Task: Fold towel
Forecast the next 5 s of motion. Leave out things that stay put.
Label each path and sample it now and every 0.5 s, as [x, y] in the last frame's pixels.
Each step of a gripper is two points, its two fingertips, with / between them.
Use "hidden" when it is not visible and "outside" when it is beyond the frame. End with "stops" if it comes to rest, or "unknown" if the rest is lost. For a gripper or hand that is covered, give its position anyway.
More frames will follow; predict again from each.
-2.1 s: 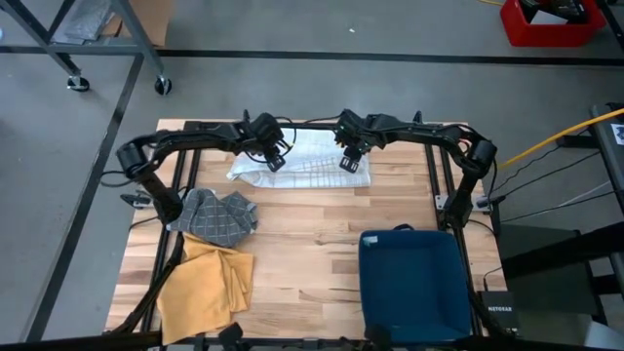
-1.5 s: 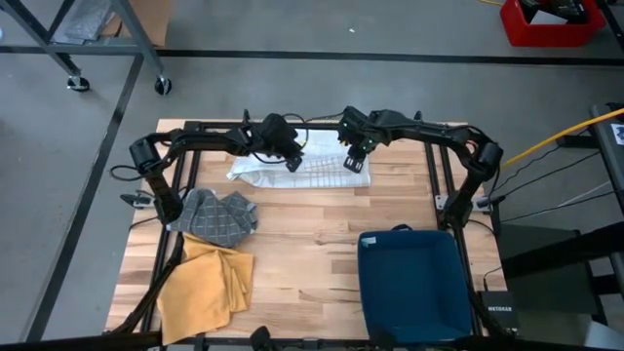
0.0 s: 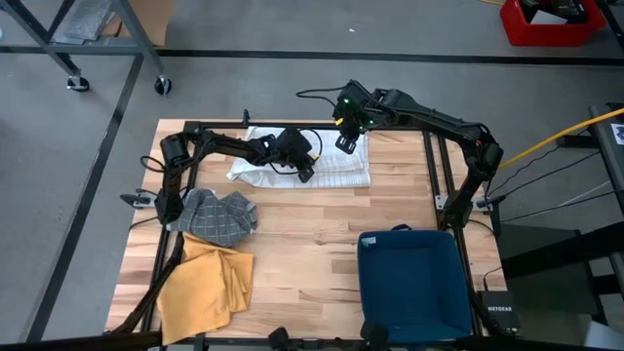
white checked towel: [303, 158] [304, 159] [306, 169] [306, 169] [306, 169] [306, 169] [306, 169] [306, 169] [308, 170] [308, 177] [307, 181]
robot's left gripper: [312, 161]/[314, 164] [319, 177]/[319, 177] [320, 193]/[320, 194] [322, 184]/[324, 190] [307, 165]/[310, 172] [273, 181]/[276, 187] [267, 187]/[267, 187] [262, 191]/[262, 191] [260, 177]/[260, 177] [262, 160]/[262, 160] [257, 159]/[257, 159]
robot's right gripper: [343, 133]/[346, 127] [343, 133]/[346, 127] [342, 133]/[346, 127] [343, 133]/[346, 127] [350, 141]/[353, 136] [343, 158]/[346, 153] [345, 158]/[346, 157] [349, 165]/[349, 165] [344, 189]/[344, 189] [321, 214]/[321, 214] [318, 181]/[318, 181]

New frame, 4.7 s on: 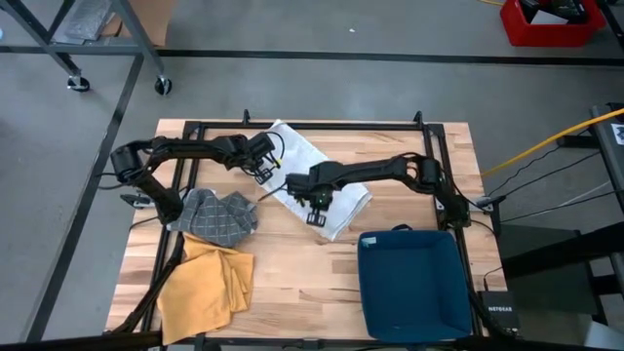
white checked towel: [307, 181] [308, 181] [308, 181] [308, 181] [303, 190] [289, 206] stops
robot's left gripper: [257, 161]/[257, 161] [259, 157]/[259, 157] [268, 161]/[268, 161] [262, 168]/[262, 168] [265, 161]/[265, 161] [275, 156]/[275, 156] [284, 165]/[284, 165] [271, 178]/[271, 178] [286, 172]/[286, 172] [292, 164]/[292, 165] [264, 178]/[264, 178]
robot's right gripper: [320, 203]/[320, 203] [321, 174]/[321, 173] [326, 160]/[326, 159] [338, 178]/[338, 178] [332, 204]/[332, 203] [315, 221]/[315, 221] [315, 199]/[315, 199] [319, 204]/[319, 204] [322, 216]/[322, 215] [321, 203]/[321, 203] [322, 209]/[323, 208]

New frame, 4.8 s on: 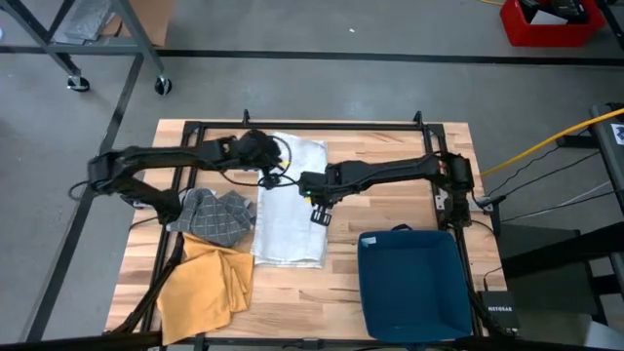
white checked towel: [292, 202] [292, 202] [292, 202] [292, 202] [294, 203] [296, 204] [300, 204] [297, 214] [294, 217] [295, 210] [295, 203]
robot's left gripper: [281, 162]/[281, 162] [250, 196]/[250, 200] [254, 223]/[247, 232] [255, 239]/[247, 245] [269, 244]/[261, 251] [269, 245]/[263, 252] [268, 245]/[268, 245] [263, 248]/[263, 248] [260, 273]/[260, 273] [262, 226]/[262, 226] [259, 207]/[259, 207]
robot's right gripper: [320, 201]/[320, 200] [324, 221]/[324, 216] [334, 252]/[326, 239] [328, 257]/[320, 245] [331, 260]/[322, 248] [332, 260]/[326, 252] [329, 255]/[328, 254] [328, 255]/[328, 255] [325, 272]/[325, 272] [318, 209]/[318, 209] [318, 187]/[318, 186]

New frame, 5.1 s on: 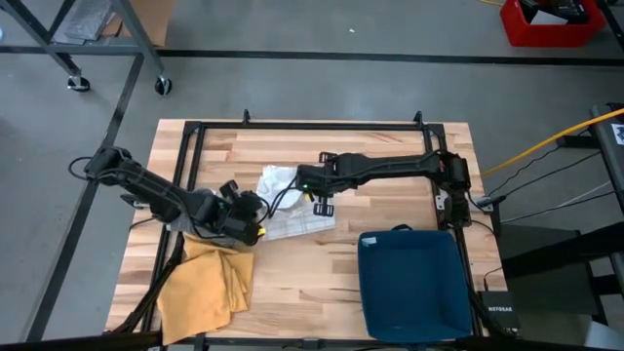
robot's left gripper: [259, 204]/[259, 204] [257, 188]/[260, 193] [252, 174]/[256, 179] [257, 188]/[258, 189] [272, 206]/[272, 206] [271, 185]/[271, 185] [258, 163]/[258, 163] [247, 166]/[247, 166] [260, 191]/[260, 191] [269, 198]/[269, 198] [266, 204]/[266, 204]
robot's right gripper: [319, 186]/[319, 185] [315, 178]/[316, 171] [317, 186]/[319, 177] [315, 215]/[315, 207] [313, 214]/[312, 207] [320, 220]/[319, 213] [320, 221]/[319, 214] [302, 212]/[302, 204] [295, 194]/[295, 187] [302, 187]/[303, 180] [302, 163]/[304, 156]

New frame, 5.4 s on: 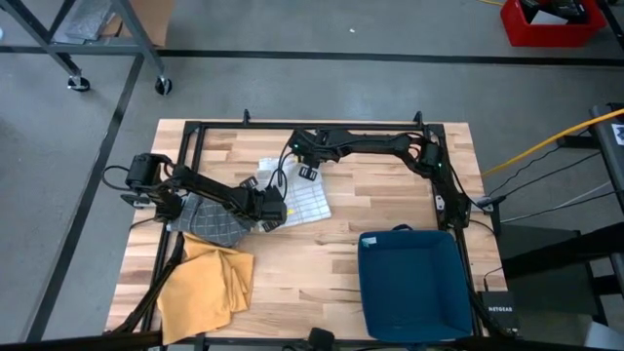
white checked towel: [292, 194] [292, 194] [292, 194] [291, 193] [291, 193] [291, 192] [292, 192] [292, 192] [293, 191] [328, 186] [352, 182]
robot's left gripper: [267, 203]/[267, 203] [269, 187]/[269, 187] [277, 176]/[277, 176] [276, 182]/[276, 182] [261, 176]/[261, 176] [251, 168]/[251, 168] [251, 158]/[251, 158] [245, 159]/[245, 159] stops
robot's right gripper: [310, 156]/[312, 149] [295, 148]/[298, 141] [298, 174]/[300, 168] [307, 184]/[309, 178] [314, 191]/[316, 185] [312, 186]/[315, 180] [300, 178]/[303, 172] [287, 197]/[288, 196] [291, 201]/[291, 201] [340, 189]/[341, 189] [361, 182]/[361, 182]

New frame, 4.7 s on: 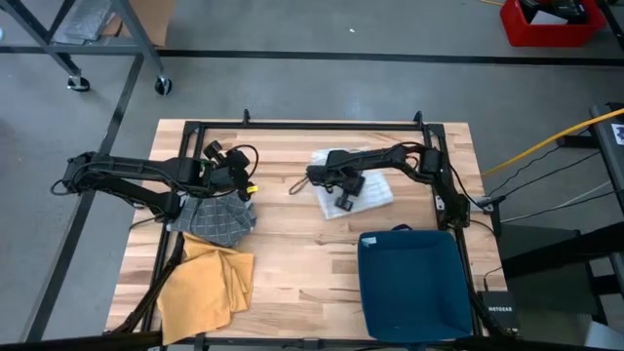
white checked towel: [350, 182] [354, 182] [360, 181] [366, 179] [373, 178] [380, 177] [387, 175] stops
robot's left gripper: [246, 161]/[246, 161] [246, 161]/[246, 161] [246, 161]/[246, 161] [246, 161]/[246, 161] [246, 161]/[246, 161] [246, 161]/[246, 161] [246, 162]/[246, 162] [251, 183]/[253, 189] [246, 187]/[250, 195] [246, 194]/[249, 203] [250, 199]/[253, 207]
robot's right gripper: [362, 190]/[362, 190] [353, 178]/[353, 178] [317, 181]/[317, 180] [325, 180]/[325, 180] [365, 168]/[365, 167] [360, 166]/[360, 166] [343, 155]/[343, 154] [321, 181]/[321, 181] [306, 197]/[306, 196] [305, 201]/[305, 200] [304, 203]/[306, 195]

